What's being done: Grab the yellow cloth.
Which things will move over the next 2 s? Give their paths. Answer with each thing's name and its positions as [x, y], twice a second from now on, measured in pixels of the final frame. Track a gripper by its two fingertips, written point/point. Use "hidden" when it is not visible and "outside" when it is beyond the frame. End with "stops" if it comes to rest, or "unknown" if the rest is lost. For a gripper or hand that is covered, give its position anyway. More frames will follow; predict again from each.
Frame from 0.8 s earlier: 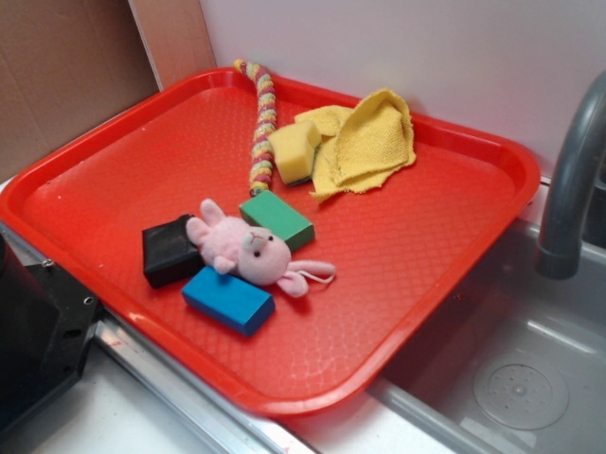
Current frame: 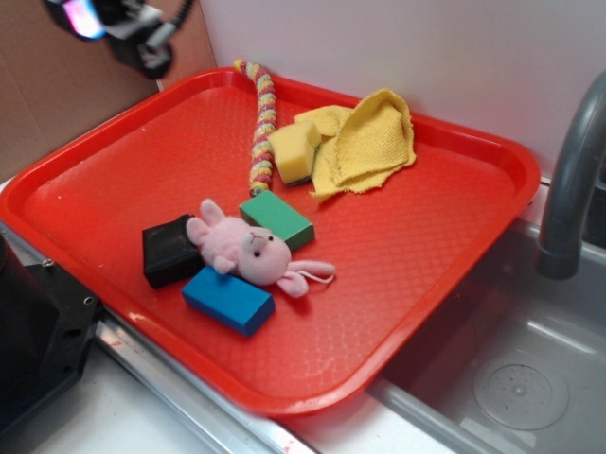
yellow cloth: [362, 145] [362, 145] [360, 148] [357, 152] [333, 154]
yellow sponge: [294, 152] [294, 152] [294, 152] [292, 154] [272, 158]
multicolored braided rope: [264, 124] [264, 124] [264, 124] [264, 124] [252, 131]
robot's right gripper: [106, 44]/[160, 70] [288, 92]/[335, 113] [345, 108]/[389, 138] [357, 126]/[389, 150] [333, 139]/[348, 149]

